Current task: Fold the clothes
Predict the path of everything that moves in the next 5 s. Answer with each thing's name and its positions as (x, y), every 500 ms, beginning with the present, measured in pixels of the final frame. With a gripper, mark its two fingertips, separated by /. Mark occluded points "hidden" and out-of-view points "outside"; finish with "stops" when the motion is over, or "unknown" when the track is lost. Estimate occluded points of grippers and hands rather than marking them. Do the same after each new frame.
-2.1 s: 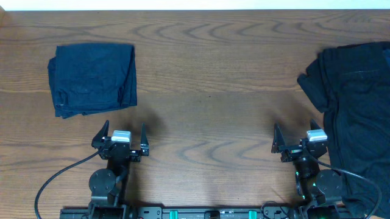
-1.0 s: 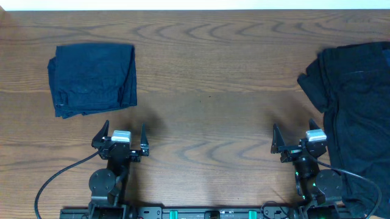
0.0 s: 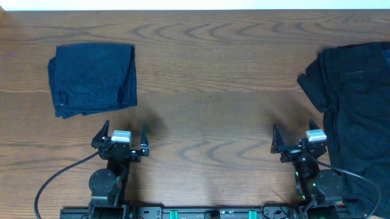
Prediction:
robot's right gripper: (275, 124)/(308, 120) (275, 124)/(308, 120) (275, 124)/(308, 120) (275, 124)/(308, 120) (279, 123)/(312, 121) (295, 106)/(334, 105) (310, 52)/(351, 55) (330, 54)/(363, 56) (314, 62)/(341, 60) (317, 67)/(337, 65) (322, 67)/(342, 66)

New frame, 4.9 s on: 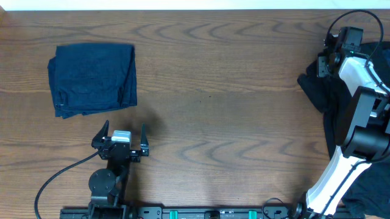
black shorts: (361, 120) (361, 120) (361, 120) (363, 118) (334, 108) (290, 117) (261, 123) (250, 124) stops
robot's right gripper: (323, 67)/(341, 66) (320, 66)/(338, 64) (325, 67)/(331, 66) (337, 57)/(337, 57) (284, 37)/(284, 37) (198, 93)/(198, 93) (175, 122)/(176, 121) (176, 121)/(185, 111) (275, 77)/(275, 77) (300, 77)/(300, 77) (305, 82)/(305, 82)

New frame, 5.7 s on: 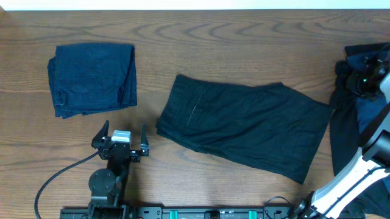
black shorts: (247, 124) (247, 124) (247, 124) (245, 122) (238, 119) (235, 118) stops
robot's right gripper: (349, 84)/(356, 88) (354, 71)/(361, 77) (325, 108)/(325, 108) (318, 114)/(318, 114) (299, 97)/(299, 97) (318, 87)/(318, 87) (320, 95)/(321, 96) (348, 109)/(350, 111) (333, 103)/(343, 111) (312, 86)/(324, 92) (276, 126)/(290, 130)

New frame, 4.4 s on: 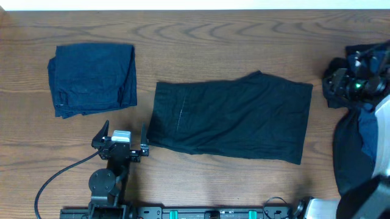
robot's right gripper: (322, 81)/(334, 87) (280, 117)/(293, 122) (275, 144)/(288, 149) (287, 147)/(302, 154) (275, 151)/(291, 164) (275, 147)/(285, 158) (275, 152)/(286, 164) (276, 150)/(285, 160) (274, 142)/(282, 152) (274, 144)/(281, 151) (274, 131)/(284, 140)

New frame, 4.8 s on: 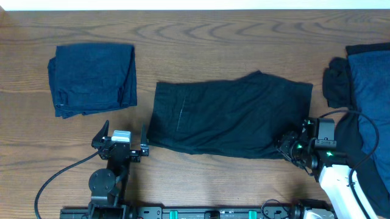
robot's left gripper: (114, 120)/(147, 125) (114, 120)/(147, 125) (114, 120)/(147, 125) (114, 120)/(147, 125) (114, 120)/(147, 125) (114, 120)/(147, 125) (114, 120)/(147, 125) (108, 122)/(143, 128) (124, 108)/(156, 113) (145, 127)/(171, 121) (140, 141)/(165, 130)
robot's right gripper: (275, 139)/(285, 147) (272, 132)/(281, 139) (278, 141)/(283, 144) (280, 142)/(286, 147) (285, 145)/(285, 145) (283, 145)/(283, 145) stops

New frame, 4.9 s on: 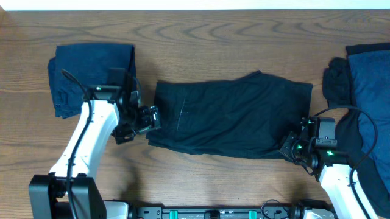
robot's left gripper: (139, 136)/(165, 125) (141, 139)/(165, 128) (135, 134)/(158, 125) (142, 134)/(161, 129) (156, 135)/(167, 134) (158, 135)/(166, 134) (158, 135)/(166, 135) (157, 132)/(166, 131) (157, 133)/(166, 132) (161, 130)/(162, 130) (160, 95)/(160, 95)
robot's right gripper: (282, 143)/(282, 143) (282, 143)/(282, 143) (282, 143)/(282, 143) (282, 143)/(282, 143) (282, 143)/(282, 143) (282, 143)/(282, 143) (282, 143)/(282, 143) (282, 143)/(282, 143) (282, 143)/(282, 143) (281, 136)/(281, 136) (299, 93)/(299, 93)

